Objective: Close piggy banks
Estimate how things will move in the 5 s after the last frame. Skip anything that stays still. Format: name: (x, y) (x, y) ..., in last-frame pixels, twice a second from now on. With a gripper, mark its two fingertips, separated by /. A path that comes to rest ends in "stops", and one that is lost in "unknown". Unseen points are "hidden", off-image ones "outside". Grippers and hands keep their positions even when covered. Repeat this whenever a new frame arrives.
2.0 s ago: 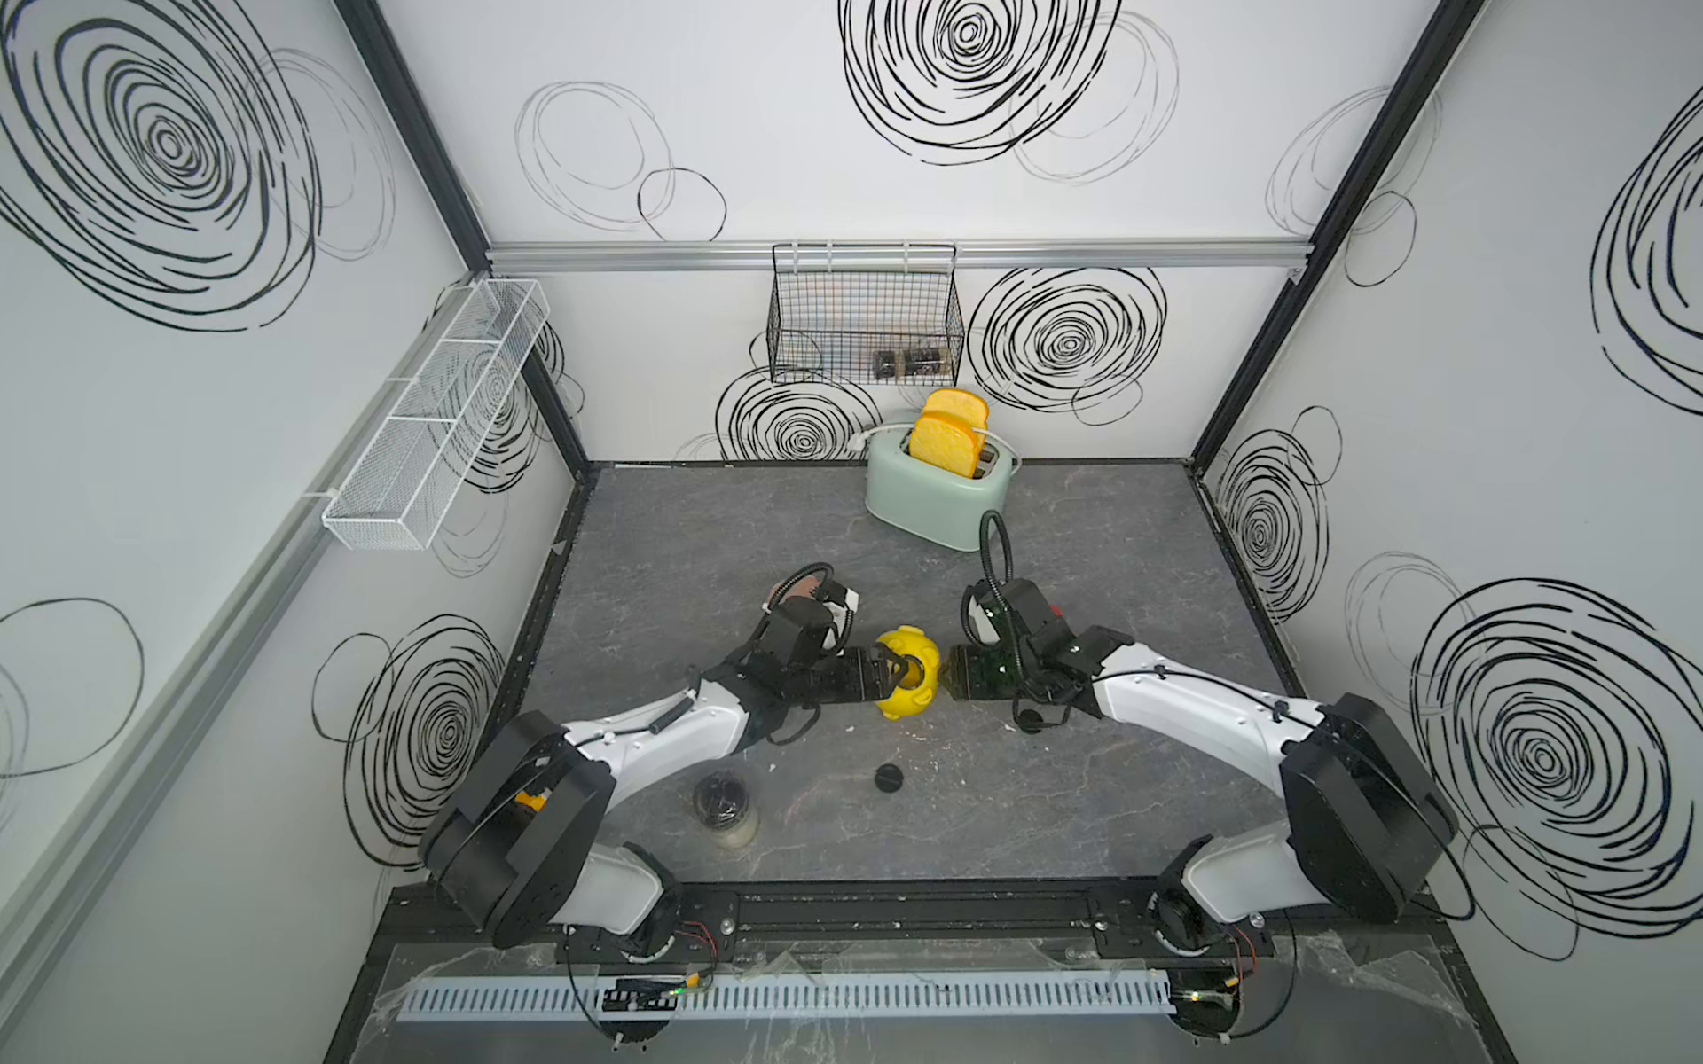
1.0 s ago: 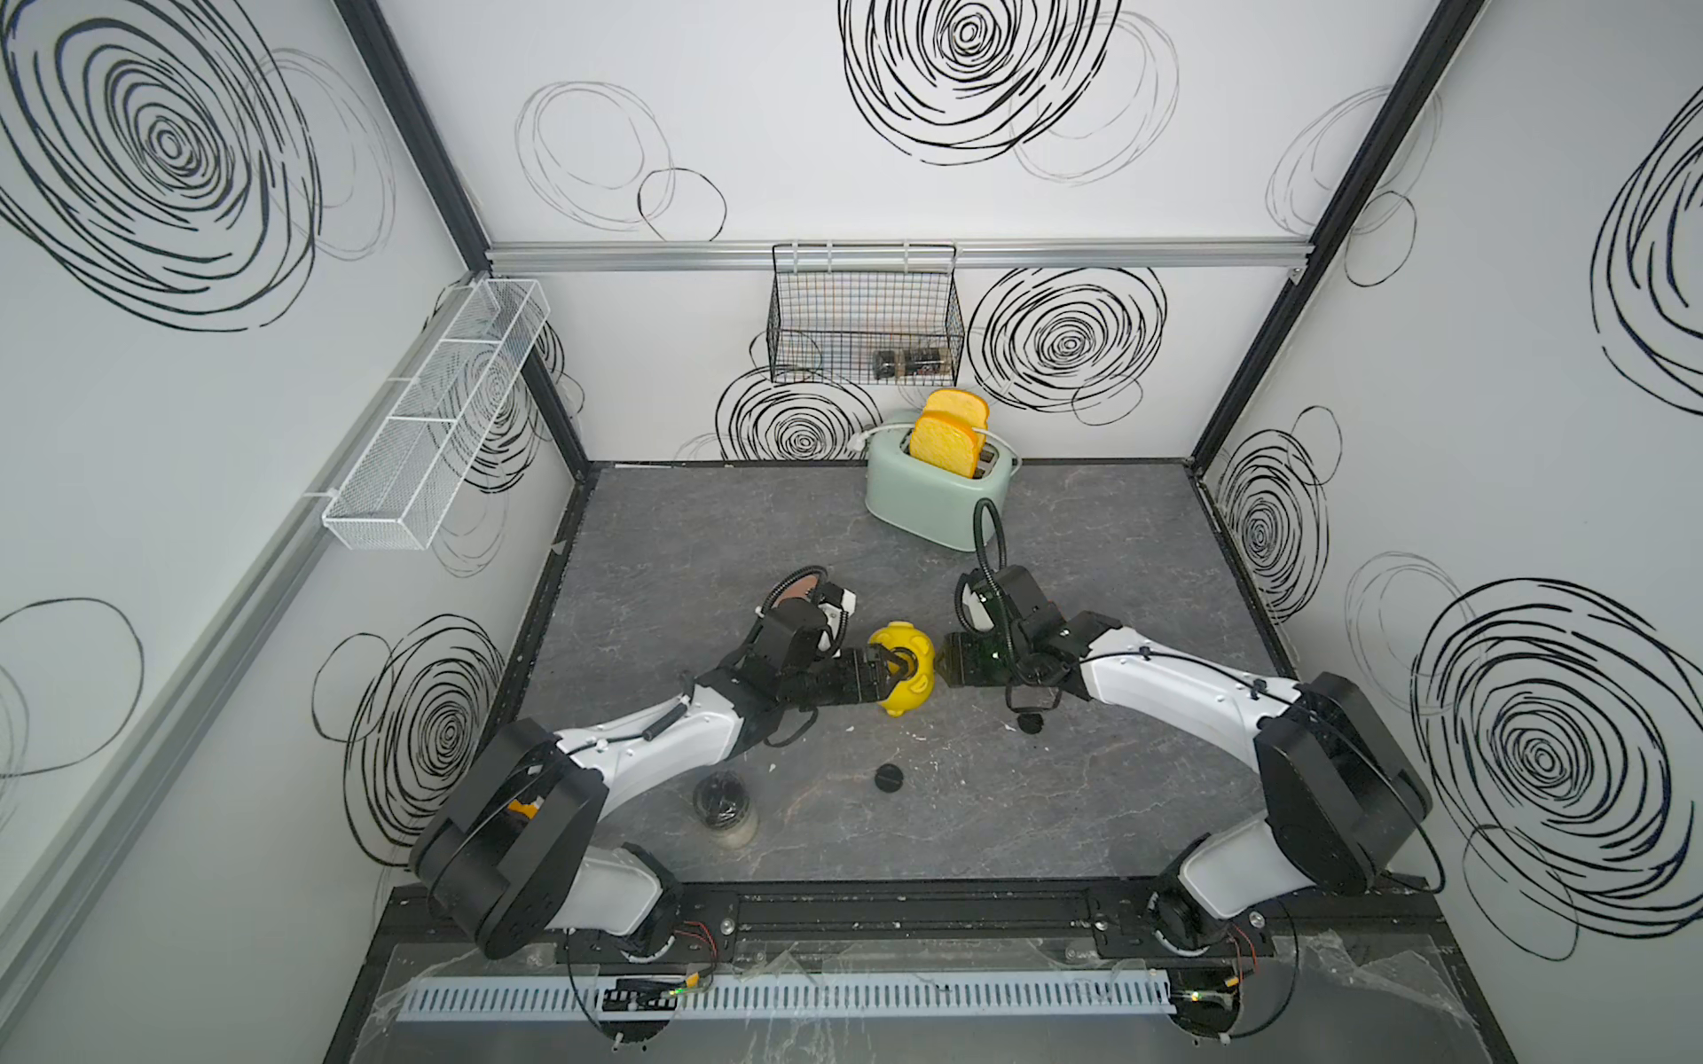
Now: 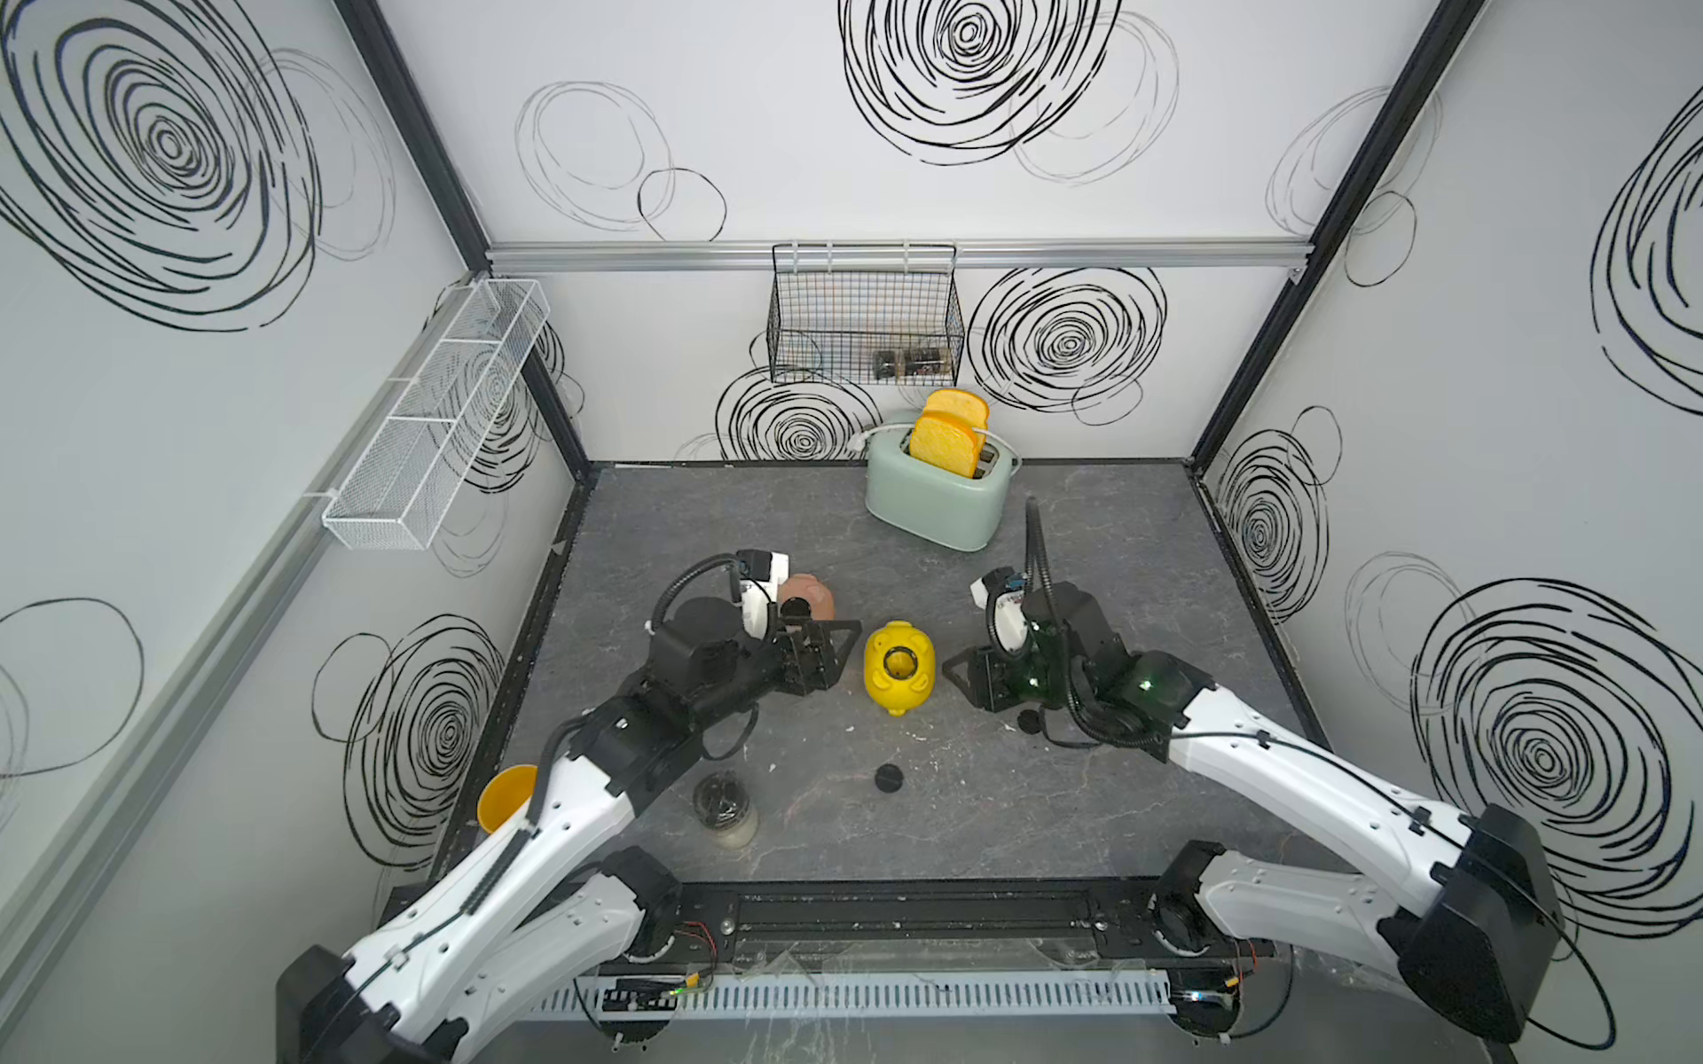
black round plug: (889, 777) (889, 777) hidden hidden hidden hidden hidden hidden hidden (937, 670) (925, 649)
robot's left gripper: (810, 623)/(857, 625) (727, 638)/(784, 650) (713, 648)/(773, 659) (713, 648)/(774, 658) (713, 648)/(774, 658) (713, 648)/(775, 658) (713, 648)/(775, 658) (713, 648)/(775, 658) (710, 649)/(776, 658) (747, 655)/(804, 663) (792, 676)/(841, 681)
robot's right gripper: (942, 671)/(966, 663) (893, 783)/(910, 765) (873, 799)/(886, 781) (882, 790)/(893, 776) (884, 787)/(895, 774) (883, 784)/(892, 773) (886, 780)/(892, 773) (888, 778)/(889, 776) (903, 775)/(904, 774) (932, 669)/(934, 668) (930, 641)/(930, 640)

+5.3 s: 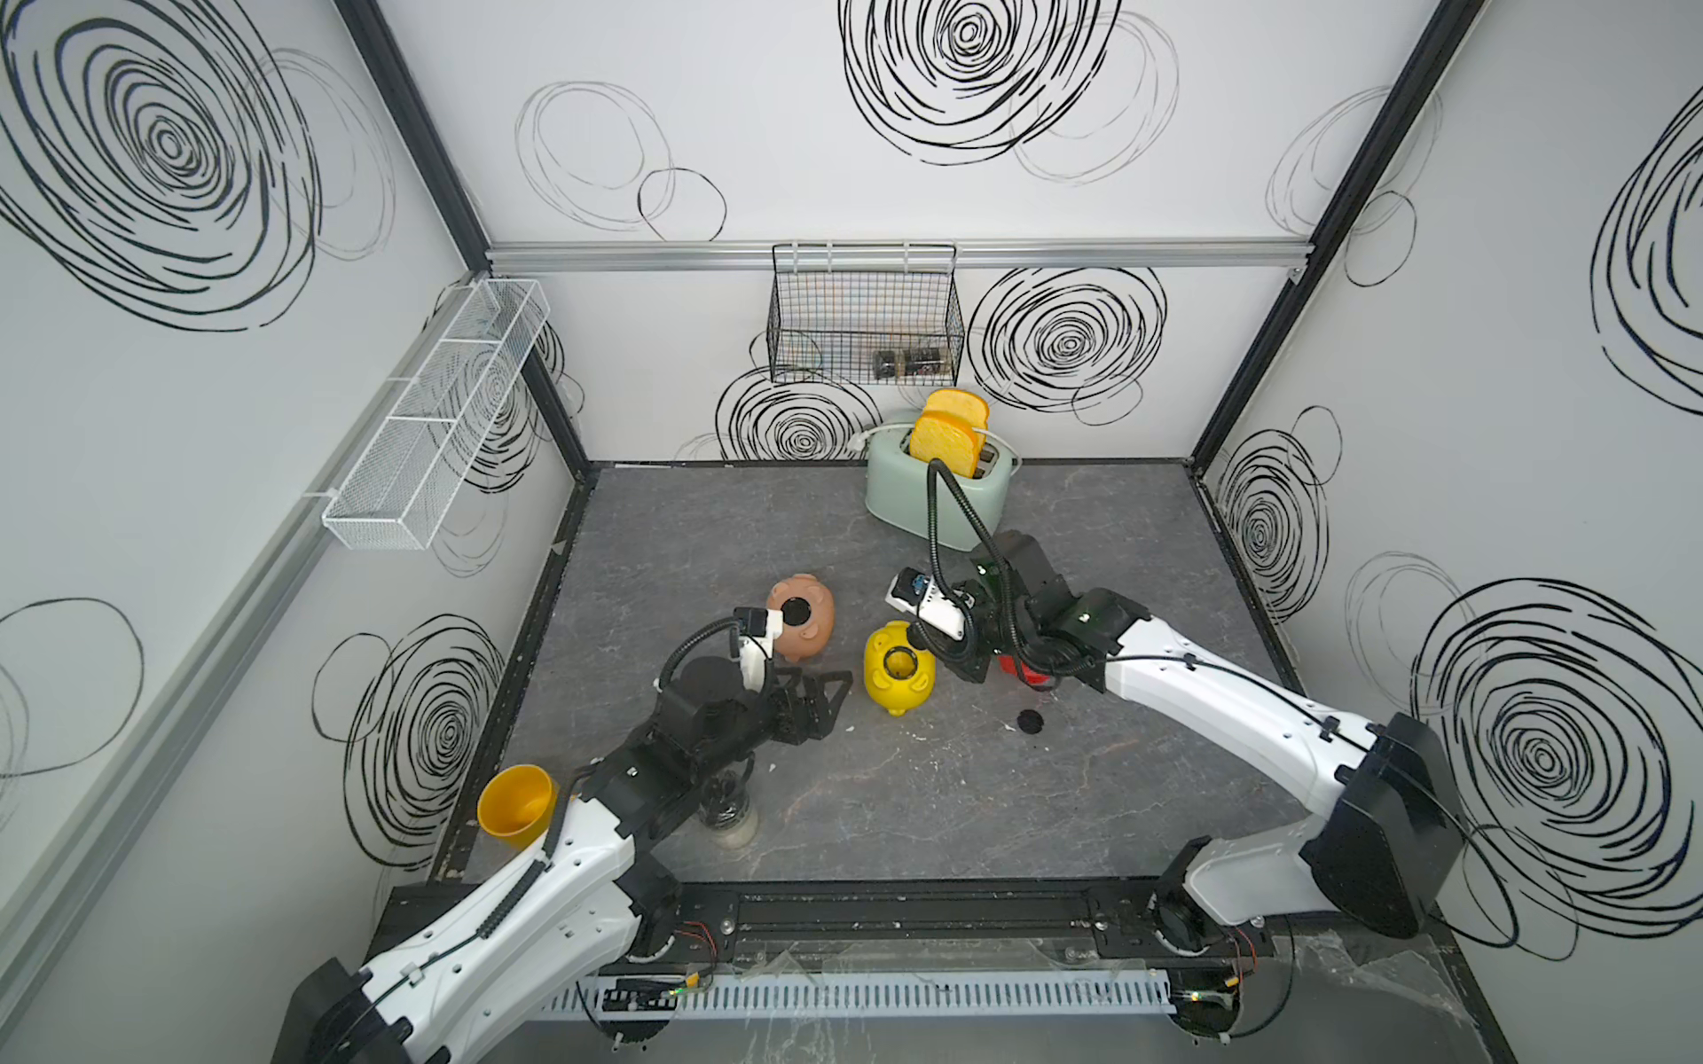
robot's left gripper: (801, 672)/(849, 676) (818, 673)/(858, 676) (826, 679)/(861, 680) (831, 682)/(866, 683) (832, 683)/(866, 683) (832, 683)/(866, 684) (832, 683)/(867, 684) (834, 684)/(868, 685) (832, 677)/(867, 676) (837, 664)/(875, 660) (849, 657)/(887, 652)
robot's right gripper: (915, 637)/(916, 635) (900, 647)/(900, 645) (890, 658)/(891, 656) (895, 662)/(895, 660) (899, 667)/(899, 665) stops

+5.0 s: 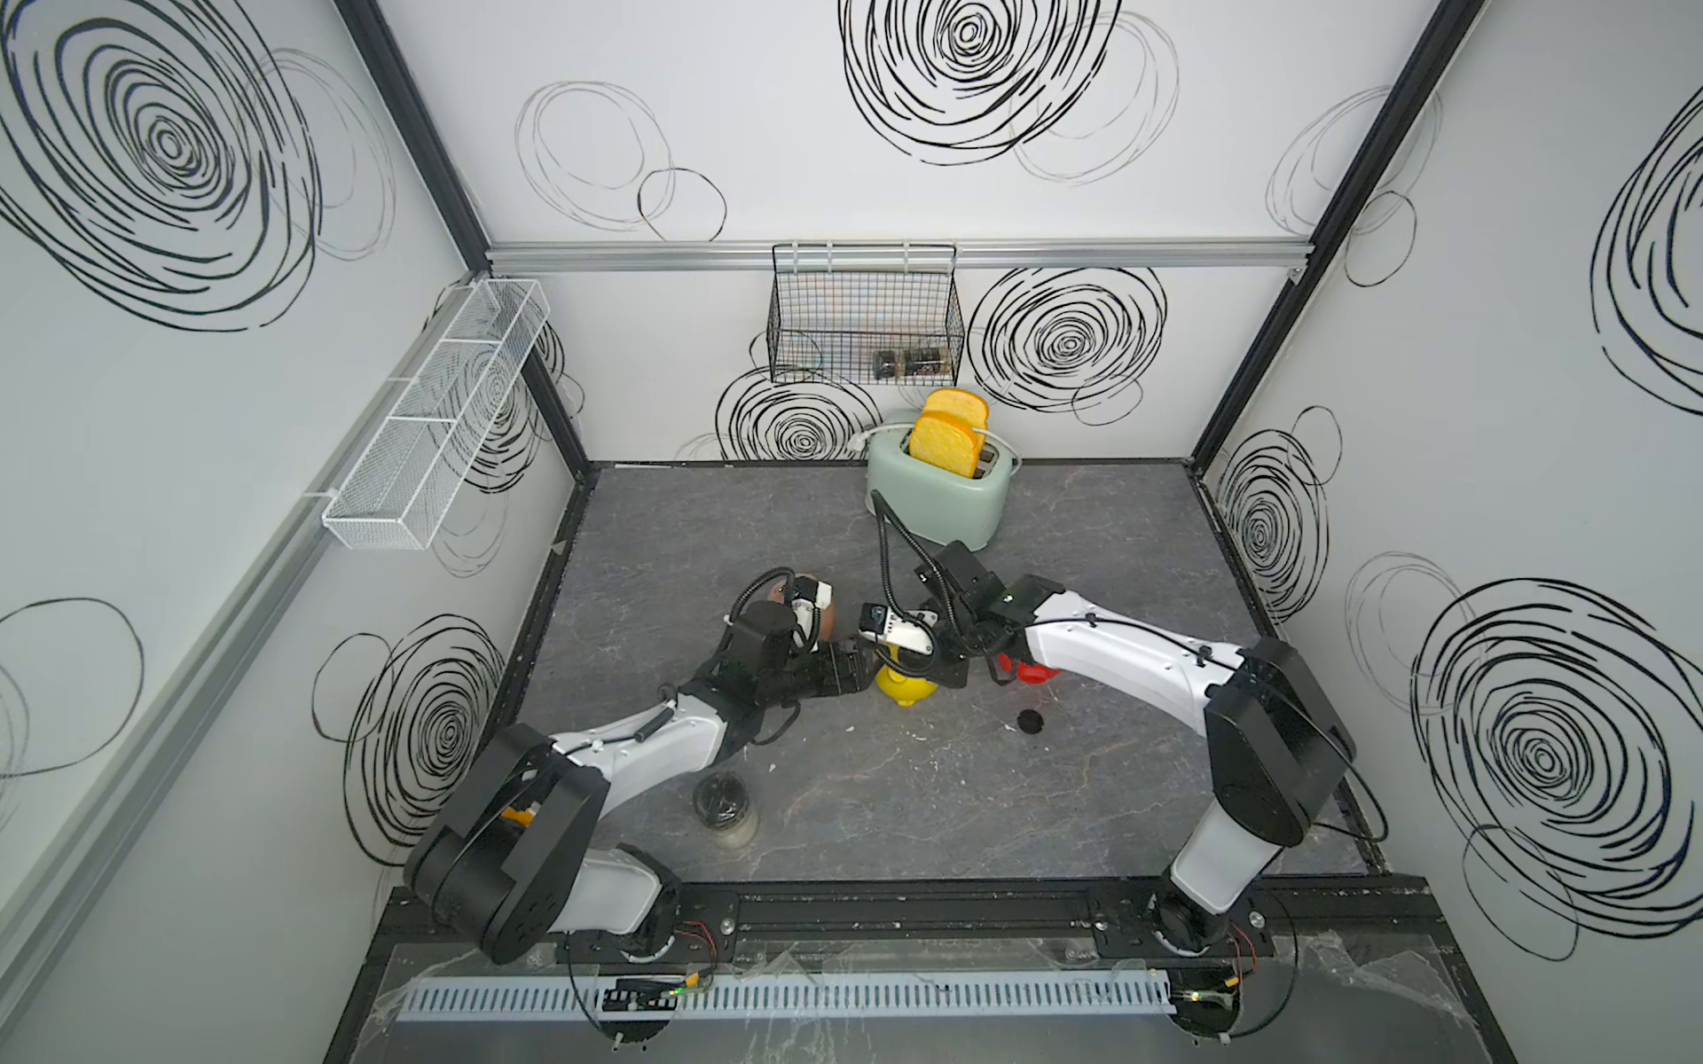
robot's left gripper: (849, 657)/(887, 652) (833, 644)/(871, 635) (839, 631)/(876, 621) (856, 630)/(885, 620) (864, 639)/(891, 627) (869, 648)/(896, 636) (858, 637)/(884, 624) (847, 626)/(873, 612) (850, 620)/(876, 608) (861, 644)/(889, 633) (871, 657)/(899, 645)

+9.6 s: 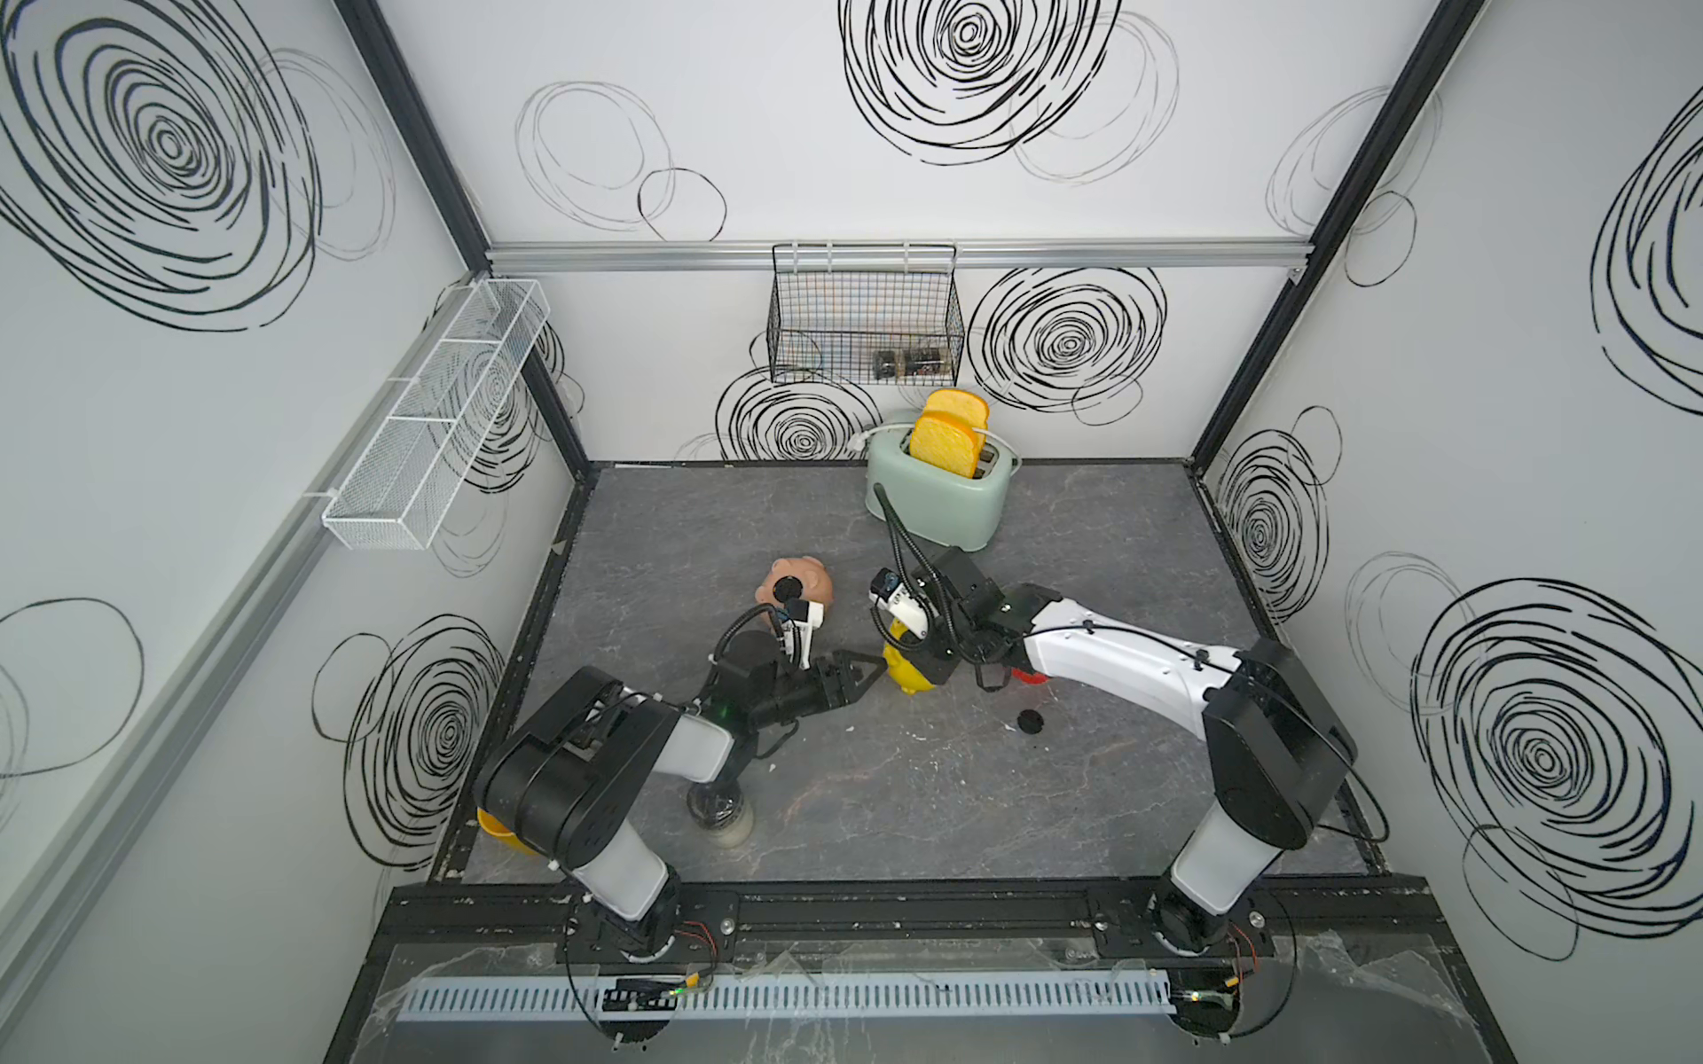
robot's left gripper: (862, 673)/(886, 665) (873, 641)/(898, 633) (878, 639)/(907, 628) stops

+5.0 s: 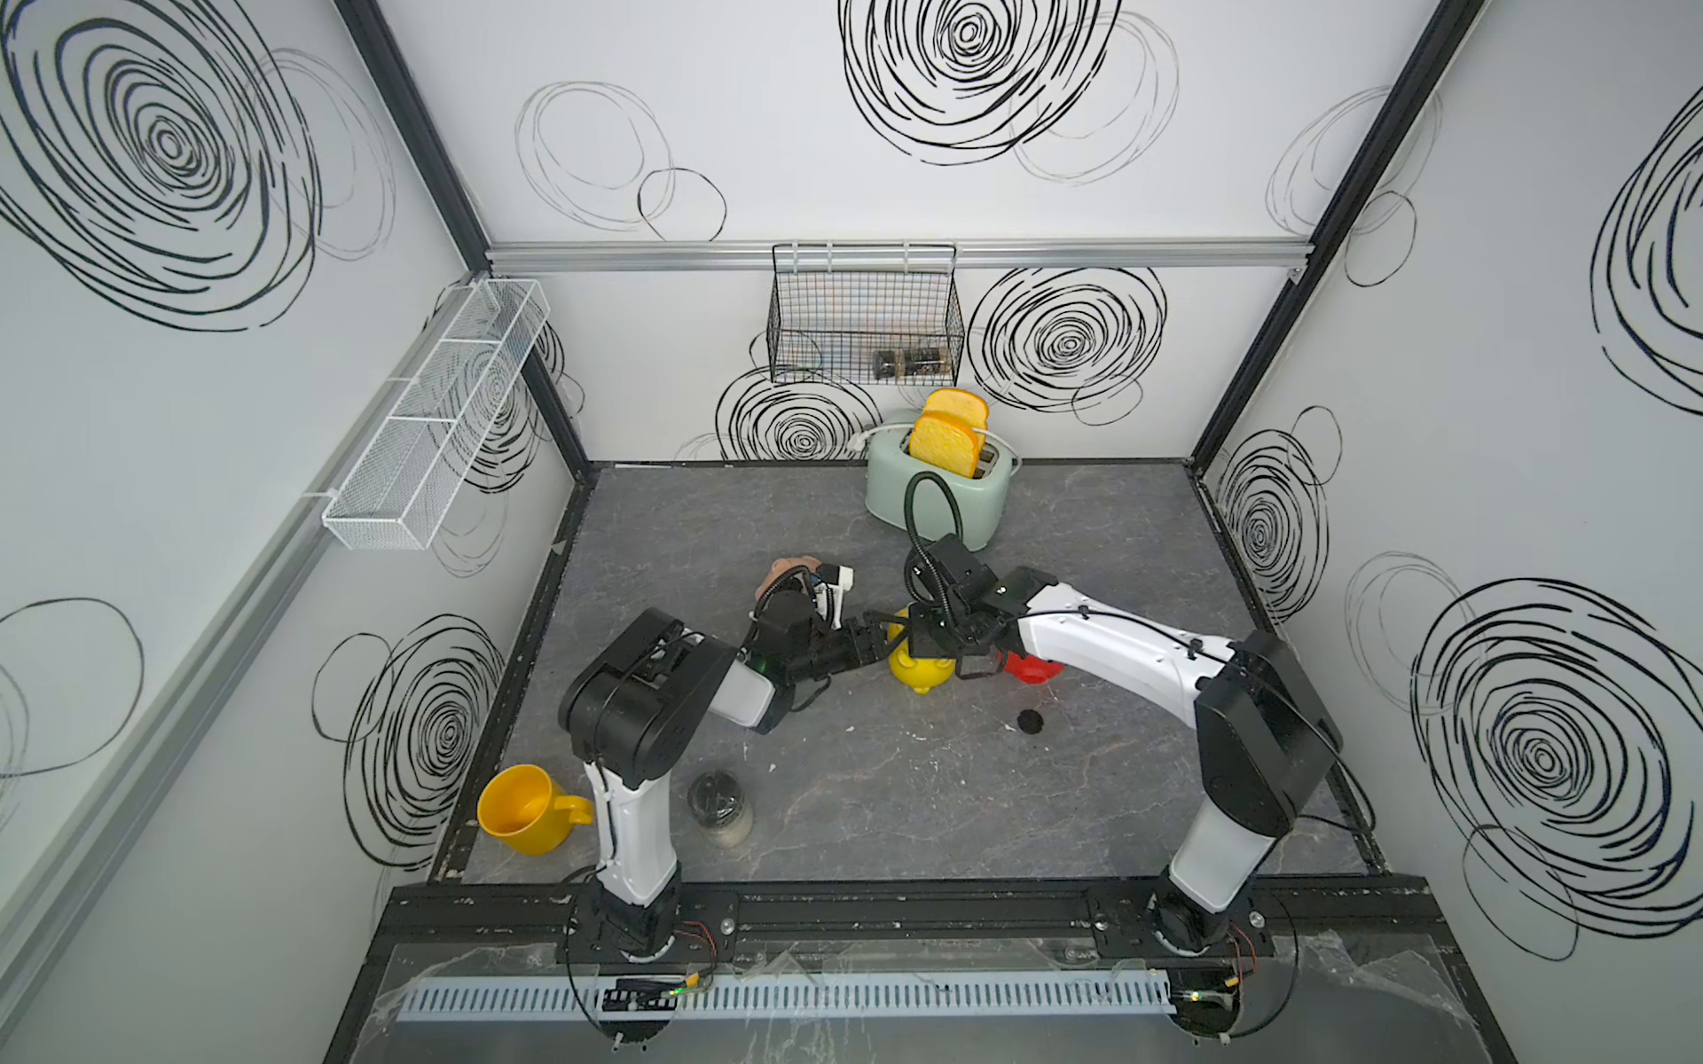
robot's left gripper: (889, 636)/(913, 627) (887, 639)/(913, 629) (881, 634)/(908, 622) (877, 630)/(904, 619) (858, 627)/(891, 624) (824, 658)/(866, 662) (801, 679)/(847, 684) (787, 686)/(836, 690) stops
robot's right gripper: (923, 639)/(924, 639) (919, 640)/(924, 640) (918, 642)/(927, 642) (940, 608)/(954, 607) (1017, 611)/(1051, 612) (1044, 604)/(1087, 609) (1018, 588)/(1059, 592) (1010, 595)/(1050, 600) (1002, 598)/(1042, 602) (998, 600)/(1038, 603) (1004, 590)/(1049, 591)

